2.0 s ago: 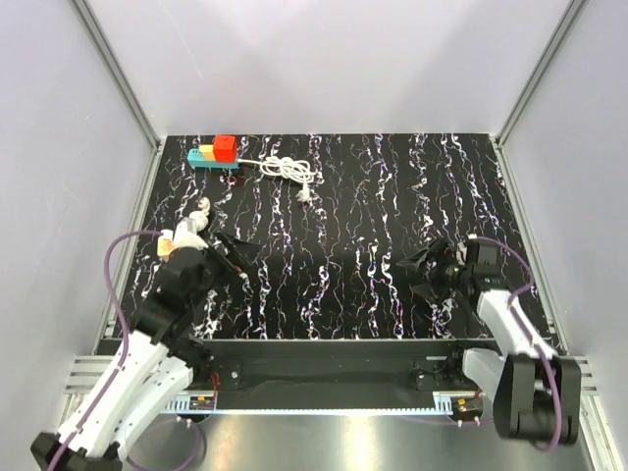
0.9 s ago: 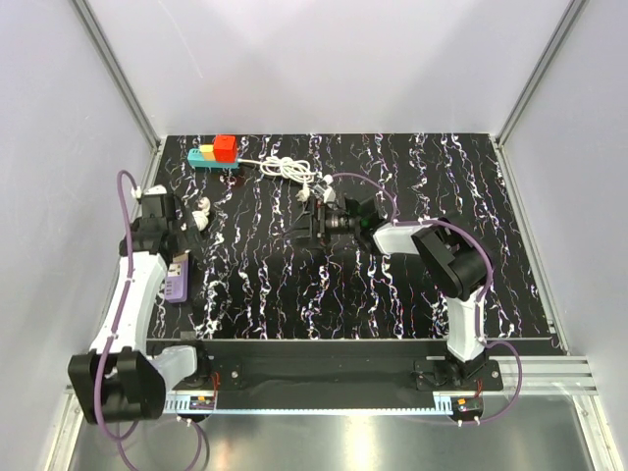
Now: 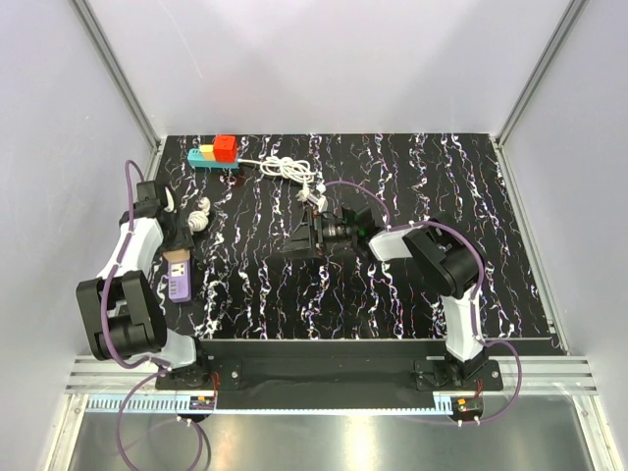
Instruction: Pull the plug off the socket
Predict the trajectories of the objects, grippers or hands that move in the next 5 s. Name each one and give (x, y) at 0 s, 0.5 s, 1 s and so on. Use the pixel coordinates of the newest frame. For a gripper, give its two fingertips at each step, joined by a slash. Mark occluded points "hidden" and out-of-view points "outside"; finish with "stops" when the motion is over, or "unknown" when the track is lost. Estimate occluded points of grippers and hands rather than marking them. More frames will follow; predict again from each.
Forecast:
purple power strip: (179, 274) (194, 271) (210, 272) (213, 273) (214, 274) (215, 276) (213, 275) (206, 272) stops
beige cube plug: (176, 249) (187, 247) (201, 249) (203, 252) (204, 252) (204, 253) (197, 247) (181, 236) (181, 234) (183, 234) (216, 244)
robot's left gripper: (166, 252)/(186, 247) (180, 252)/(199, 244) (193, 254)/(212, 245) (195, 255)/(214, 246) (195, 255)/(214, 247) (196, 257)/(214, 249) (191, 254)/(211, 246) (168, 245)/(188, 234) (168, 245)/(188, 234) (171, 245)/(191, 234) (202, 246)/(222, 238)
robot's right gripper: (281, 250)/(288, 256) (263, 258)/(274, 262) (218, 274)/(232, 277) (216, 272)/(224, 275) (213, 273)/(218, 275) (216, 275)/(220, 279) (215, 276)/(220, 279) (208, 271)/(213, 275) (199, 269)/(205, 272) (202, 271)/(217, 278) (265, 248)/(285, 256)

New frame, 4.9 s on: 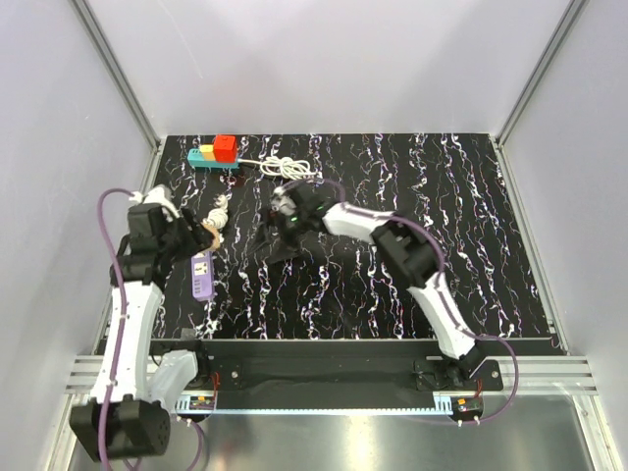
beige cube plug: (206, 237) (279, 284) (312, 314) (322, 310) (315, 306) (307, 304) (298, 300) (290, 294) stops
robot's left gripper: (193, 244)/(212, 235) (268, 285)/(287, 285) (304, 313)/(320, 315) (313, 308)/(328, 311) (305, 299)/(325, 306) (295, 288)/(320, 298) (286, 282)/(314, 293) (279, 252)/(310, 263) (203, 250)/(236, 246) (186, 262)/(215, 257) (186, 266)/(208, 263)
robot's right gripper: (252, 253)/(272, 260) (318, 253)/(342, 256) (348, 275)/(372, 279) (350, 272)/(373, 276) (351, 275)/(374, 279) (350, 277)/(373, 281) (349, 277)/(371, 281) (350, 276)/(374, 281) (343, 269)/(363, 274) (346, 268)/(365, 271) (328, 244)/(347, 250)

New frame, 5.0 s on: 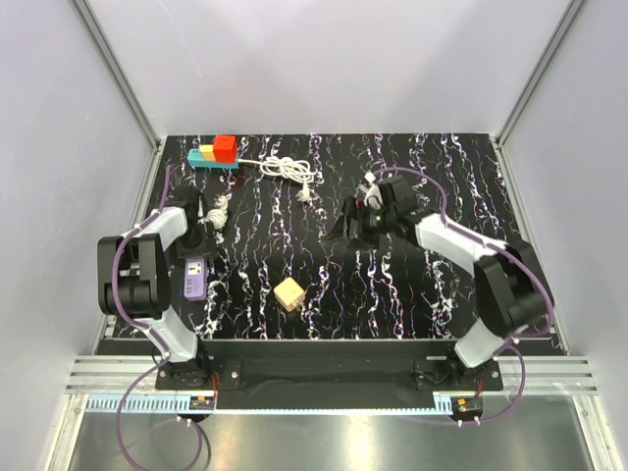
teal power strip: (213, 160) (213, 160) (212, 160) (209, 159) (231, 164) (259, 170) (265, 171) (265, 171) (265, 171) (265, 171) (277, 175)
red cube plug: (225, 148) (225, 148) (224, 148) (221, 147) (243, 154) (272, 158) (280, 159) (280, 159) (280, 159) (280, 159) (290, 160)
small yellow plug: (207, 152) (207, 152) (206, 152) (203, 151) (225, 156) (255, 162) (262, 164) (262, 164) (262, 164) (262, 164) (275, 167)
robot's left gripper: (185, 265)/(209, 262) (181, 222)/(212, 211) (211, 202)/(236, 191) (215, 204)/(238, 192) (209, 198)/(231, 188) (241, 155)/(267, 150) (240, 152)/(254, 144) (237, 168)/(248, 154) (233, 163)/(244, 148) (240, 168)/(249, 152) (250, 180)/(258, 166)
robot's right gripper: (326, 240)/(346, 247) (304, 189)/(322, 195) (296, 170)/(310, 175) (302, 170)/(302, 171) (324, 184)/(325, 184) (360, 177)/(370, 183) (355, 146)/(378, 152) (307, 132)/(327, 137) (291, 141)/(311, 145) (284, 144)/(306, 147) (287, 145)/(310, 145)

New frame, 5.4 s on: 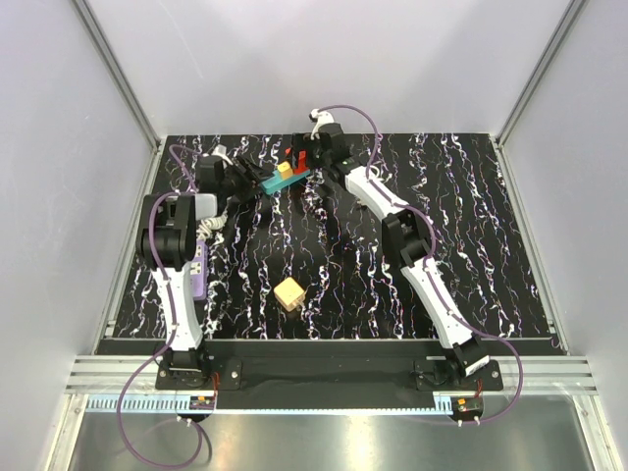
robot's left gripper: (260, 187)/(270, 174) (265, 186)/(269, 182) (271, 168)/(272, 168) stops
robot's right gripper: (288, 159)/(311, 155) (287, 158)/(309, 150) (286, 153)/(307, 145) (286, 151)/(306, 143) (288, 152)/(306, 145) (289, 154)/(305, 148) stops

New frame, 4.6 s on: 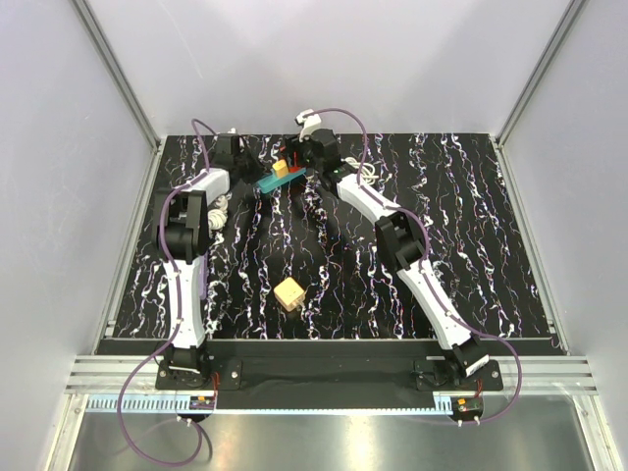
teal power strip: (281, 177) (281, 177) (283, 177) (284, 176) (283, 174) (283, 174) (289, 176) (287, 175) (287, 179) (288, 188) (292, 194)
red cube plug: (293, 158) (294, 158) (295, 158) (296, 158) (290, 154) (291, 154) (304, 159) (298, 157) (301, 162) (303, 169) (307, 173)
small yellow plug: (280, 168) (280, 169) (281, 169) (282, 169) (280, 166) (280, 166) (287, 168) (285, 167) (285, 172) (288, 180) (293, 186)
robot's left gripper: (270, 173)/(270, 173) (272, 173)/(272, 173) (272, 173)/(272, 173) (273, 173)/(273, 173) (274, 169)/(274, 169) (274, 169)/(274, 169) (277, 170)/(277, 170) (276, 170)/(276, 170) (276, 171)/(276, 171) (257, 176)/(273, 169) (288, 180)/(302, 183)
robot's right gripper: (282, 153)/(298, 146) (284, 153)/(300, 147) (284, 152)/(301, 146) (285, 152)/(301, 146) (281, 149)/(298, 140) (282, 149)/(298, 140) (293, 150)/(310, 147) (288, 151)/(305, 145) (291, 153)/(308, 149) (289, 163)/(305, 156) (301, 166)/(315, 159)

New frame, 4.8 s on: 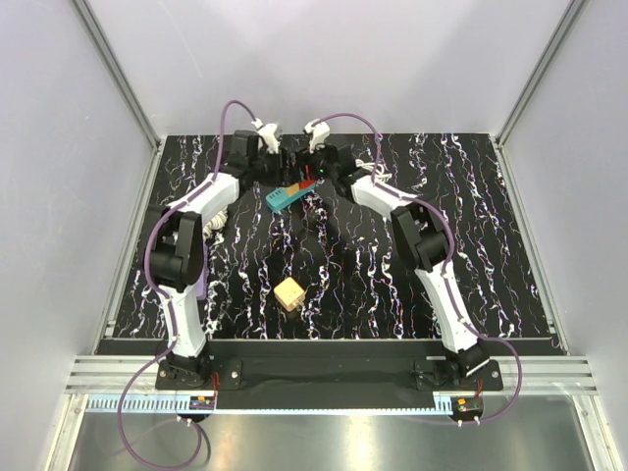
small yellow plug: (291, 186) (298, 184) (301, 185) (302, 185) (302, 185) (302, 184) (302, 184) (302, 184) (302, 184) (302, 183) (301, 177)
robot's left gripper: (284, 177)/(298, 178) (285, 186)/(296, 190) (283, 183)/(296, 188) (281, 183)/(299, 188) (288, 180)/(305, 185) (290, 183)/(306, 187) (295, 184)/(307, 188) (298, 185)/(306, 187) (298, 184)/(306, 186) (298, 183)/(305, 185) (297, 173)/(304, 175)
robot's right gripper: (294, 169)/(309, 161) (304, 165)/(318, 158) (296, 152)/(313, 144) (306, 153)/(328, 150) (331, 141)/(344, 151) (322, 155)/(334, 168) (316, 164)/(328, 177) (314, 166)/(325, 178) stops

